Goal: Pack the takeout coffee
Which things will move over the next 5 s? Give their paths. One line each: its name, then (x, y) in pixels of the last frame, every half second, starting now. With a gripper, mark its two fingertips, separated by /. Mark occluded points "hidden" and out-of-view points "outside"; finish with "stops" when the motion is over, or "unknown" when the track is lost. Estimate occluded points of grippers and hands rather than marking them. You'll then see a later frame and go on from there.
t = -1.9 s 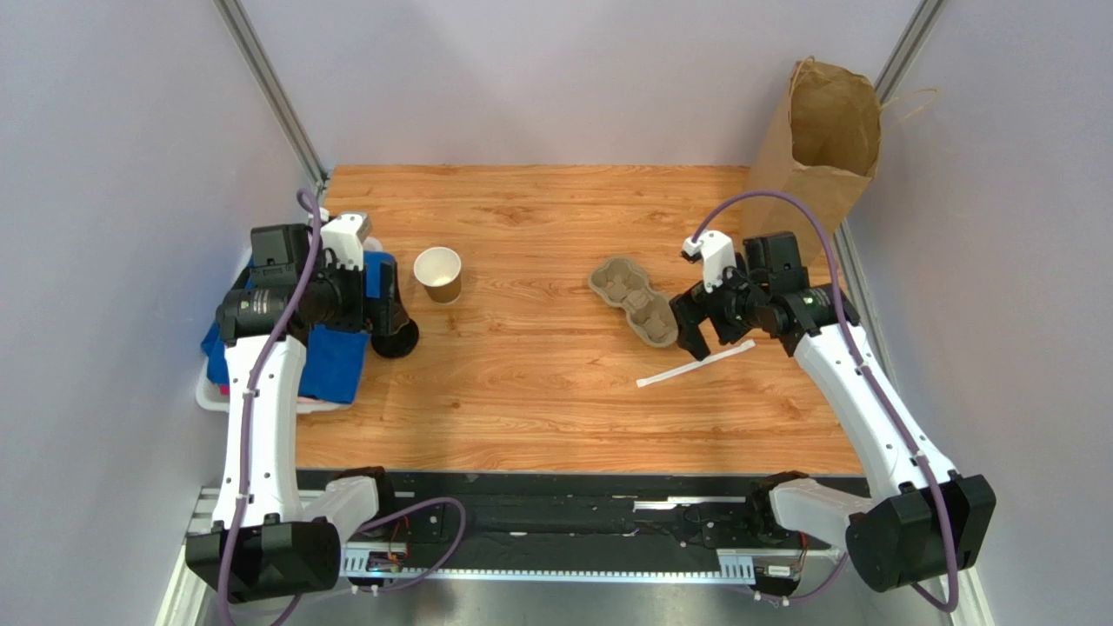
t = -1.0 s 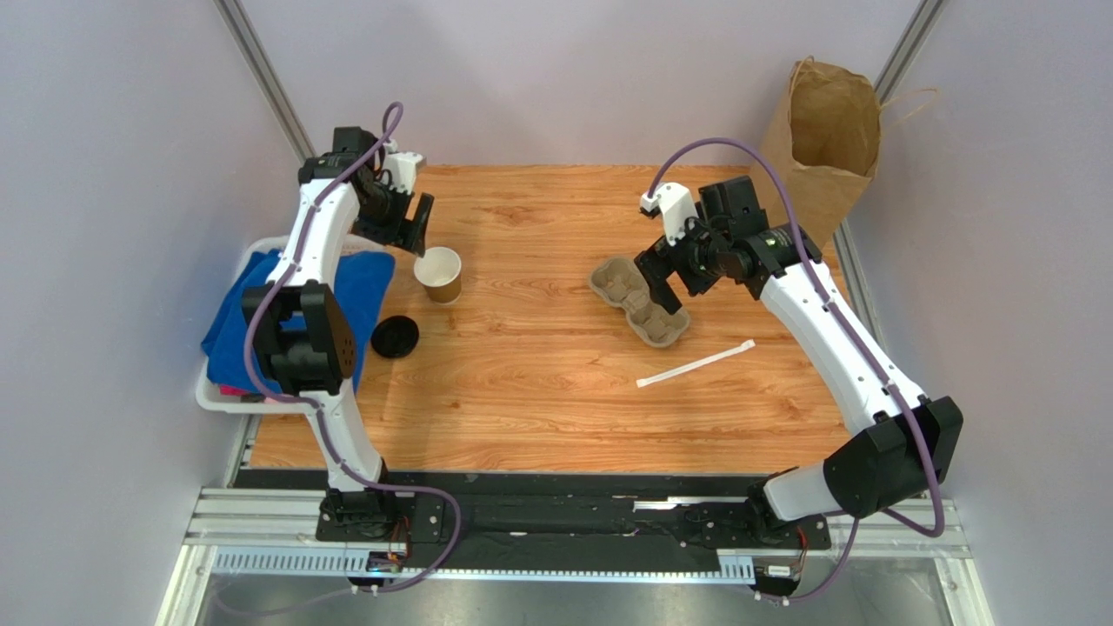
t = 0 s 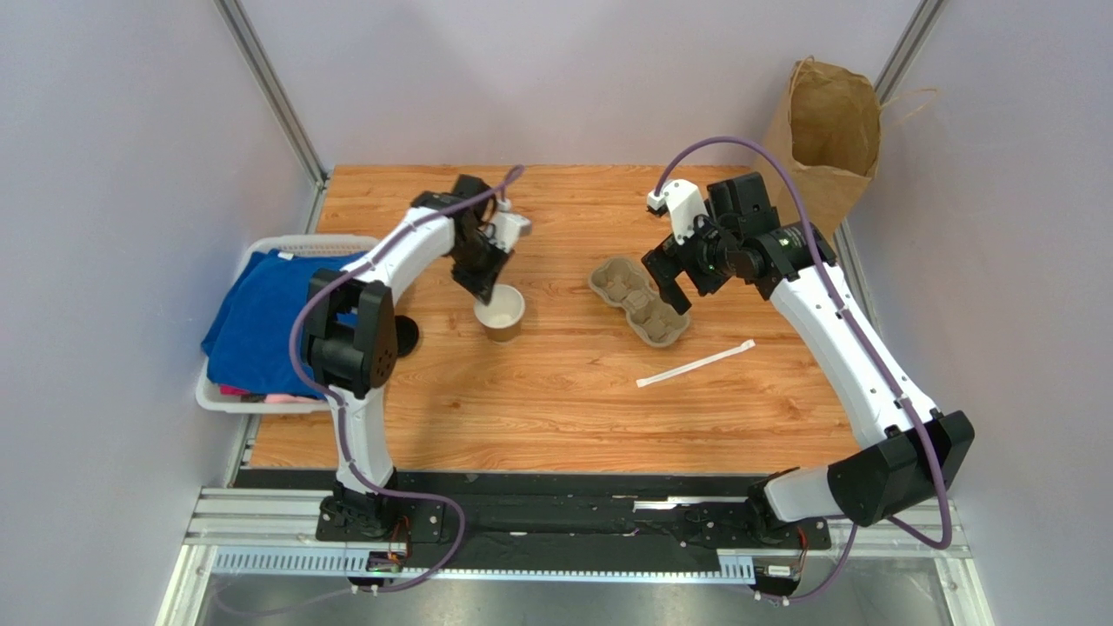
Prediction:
paper coffee cup: (499, 311) (541, 340) (558, 351) stops
black cup lid: (395, 336) hidden (395, 336) (395, 336) (395, 336) (417, 324) (477, 279) (507, 244) (513, 231) (511, 228) (508, 221)
robot's left gripper: (488, 302)/(488, 302) (543, 336)/(543, 336) (518, 292)/(550, 321) (411, 319)/(448, 342) (402, 350)/(430, 373) (424, 357)/(424, 357) (489, 287)/(489, 287) (508, 259)/(508, 259) (515, 252)/(515, 252) stops
robot's right gripper: (664, 298)/(703, 262) (670, 306)/(708, 270) (672, 307)/(711, 271) (669, 305)/(708, 270) (667, 308)/(705, 272) (667, 306)/(705, 270) (642, 272)/(679, 229) (582, 239)/(595, 221) (540, 242)/(549, 224) (514, 268)/(518, 248) (511, 256)/(516, 240)

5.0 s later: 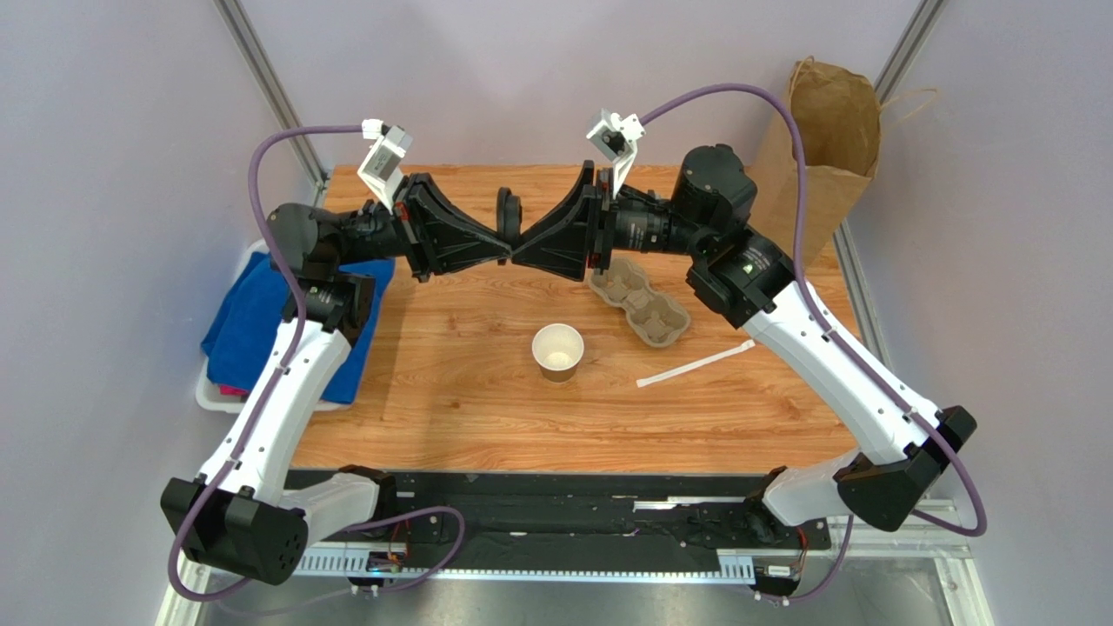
black cup lid: (508, 221) (511, 226) (508, 220) (516, 230) (553, 280) hidden hidden hidden hidden hidden hidden
robot's left gripper: (513, 247)/(513, 247) (515, 250)/(515, 250) (516, 243)/(516, 243) (500, 249)/(500, 268) (430, 266)/(460, 264) (431, 285)/(462, 279) stops
robot's right gripper: (512, 252)/(516, 238) (517, 233)/(520, 224) (514, 239)/(516, 233) (533, 235)/(533, 235) (566, 315)/(566, 315) (578, 350)/(578, 350) (569, 352)/(569, 352) (568, 359)/(568, 359) (564, 357)/(564, 357) stops

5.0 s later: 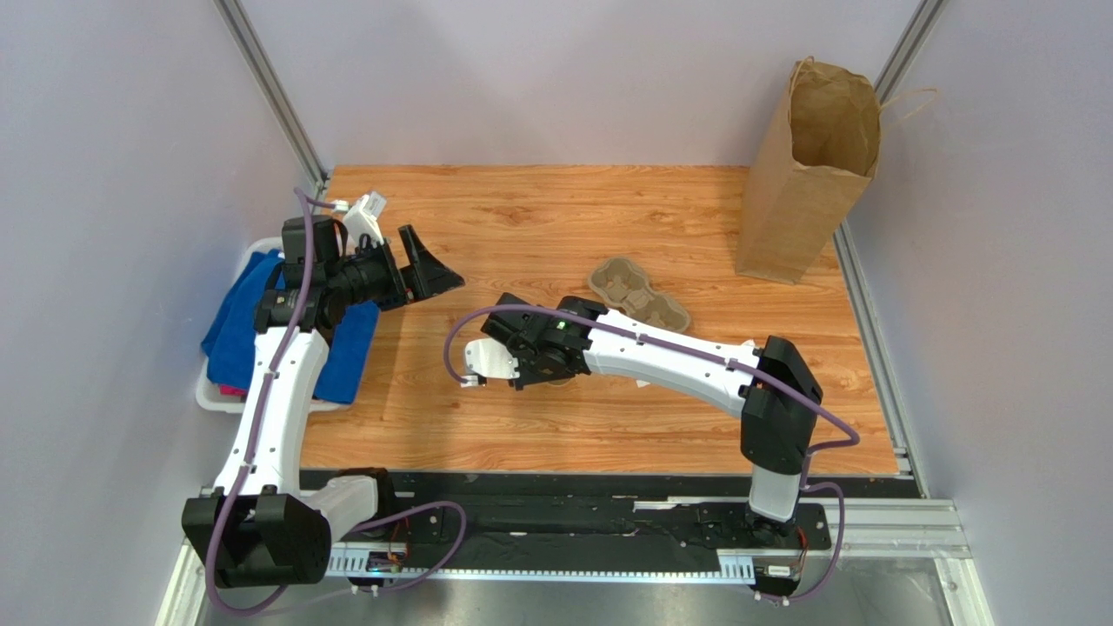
robot's left gripper: (429, 290)/(461, 280) (409, 246)/(447, 262) (495, 320)/(517, 330) (545, 343)/(545, 343) (553, 349)/(553, 349) (554, 353)/(554, 353) (553, 353)/(553, 353) (552, 352)/(552, 352) (551, 344)/(551, 344) (555, 357)/(555, 357) (556, 364)/(556, 364)
robot's right gripper: (559, 365)/(557, 353) (563, 347)/(565, 314) (591, 323)/(611, 304) (570, 341)/(576, 341) (557, 344)/(561, 345) (557, 352)/(560, 354) (560, 349)/(562, 351) (560, 347)/(562, 349) (557, 345)/(560, 348) (555, 351)/(558, 353) (560, 356)/(562, 358)

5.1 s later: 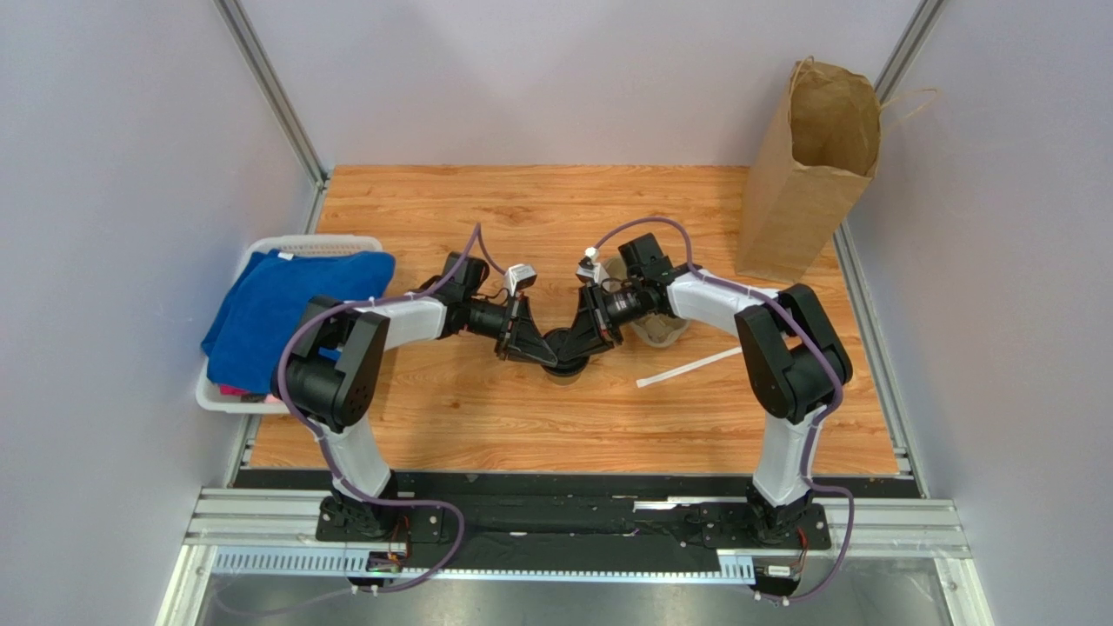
black cup lid: (563, 351) (565, 350) (565, 348) (566, 347) (572, 344) (570, 344) (562, 335) stops
robot's left gripper: (556, 363)/(556, 363) (556, 350)/(556, 350) (539, 348)/(541, 347) (539, 360)/(540, 360) (550, 335)/(552, 334) (517, 347)/(519, 345) (530, 353)/(532, 352) (547, 321)/(549, 320) (554, 303)/(556, 302) (568, 327)/(570, 326) (563, 311)/(576, 301)
robot's right gripper: (560, 356)/(563, 358) (559, 346)/(563, 350) (579, 326)/(584, 328) (610, 361)/(614, 360) (613, 372)/(618, 370) (583, 369)/(589, 367) (561, 369)/(568, 367) (575, 333)/(582, 331) (573, 322)/(580, 323) (572, 329)/(577, 330) (569, 307)/(580, 308)

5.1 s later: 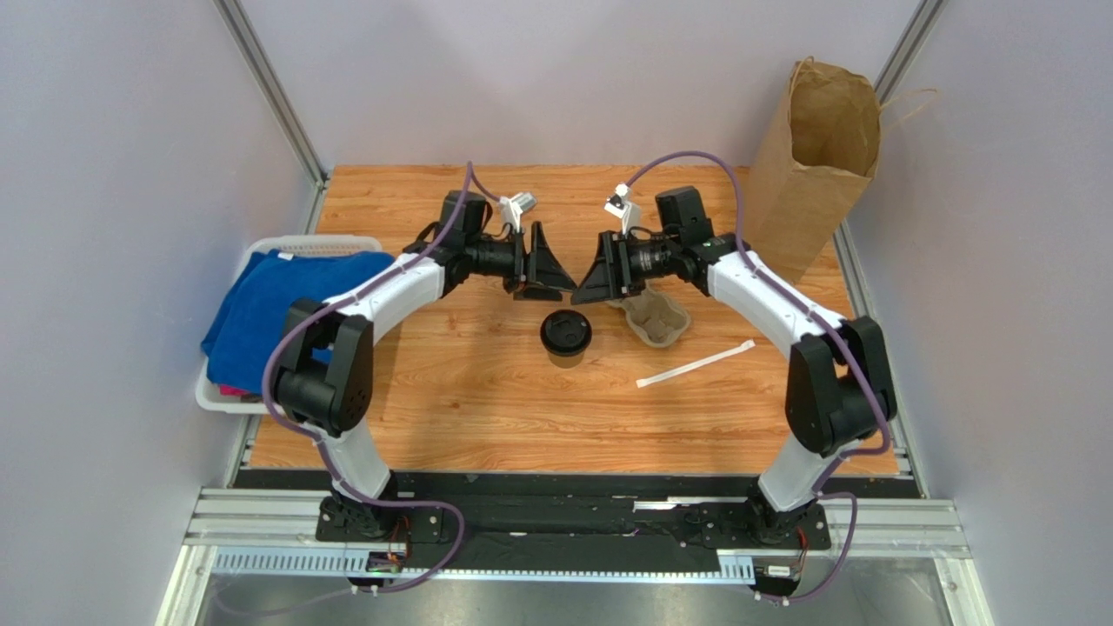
paper coffee cup: (565, 341) (570, 339) (563, 334) (533, 308) (505, 281) stops
black cup lid: (565, 332) (570, 330) (563, 326) (532, 299) (504, 270) stops
robot's left gripper: (563, 298)/(578, 288) (504, 269)/(527, 264) (481, 278)/(505, 269) (464, 275)/(488, 264) (454, 275)/(477, 263) (511, 241)/(537, 248) (581, 240)/(604, 255) (582, 255)/(606, 268) (590, 288)/(601, 291) (595, 283)/(601, 284) (600, 275)/(600, 275)
robot's right gripper: (572, 300)/(585, 299) (602, 355)/(621, 339) (579, 374)/(598, 355) (536, 325)/(554, 307) (510, 302)/(528, 284) (584, 250)/(607, 234) (794, 148)/(838, 134) (803, 180)/(837, 163) (801, 182)/(831, 164) (806, 178)/(836, 160) (809, 186)/(839, 165)

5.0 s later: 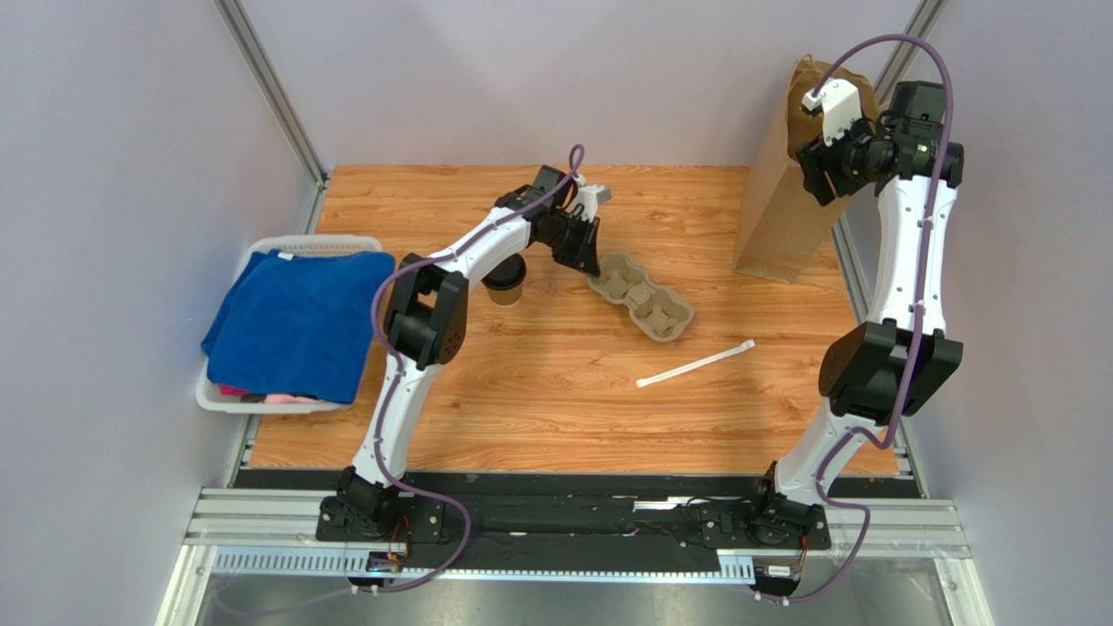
cardboard cup carrier: (640, 296) (653, 264) (572, 191) (524, 198) (484, 194) (433, 169) (417, 172) (424, 145) (465, 135) (509, 214) (525, 235)
brown paper bag: (809, 170) (803, 172) (741, 200) (627, 243) (586, 287) (571, 289) (572, 288) (571, 284) (569, 280) (567, 293) (563, 306)
robot's left gripper: (600, 275)/(600, 275) (610, 246)/(610, 246) (513, 174)/(513, 174) (466, 185)/(466, 185) (429, 178)/(429, 178) (375, 162)/(375, 162) (358, 171)/(358, 171) (349, 134)/(349, 134) (413, 92)/(413, 92) (448, 161)/(448, 161) (505, 183)/(505, 183)
robot's right gripper: (809, 186)/(839, 165) (819, 183)/(819, 183) (730, 188)/(730, 188) (646, 273)/(646, 273) (616, 301)/(624, 269) (615, 171)/(637, 136) (582, 173)/(597, 142) (580, 167)/(580, 166) (576, 179)/(576, 179) (580, 200)/(580, 200) (582, 200)/(582, 200)

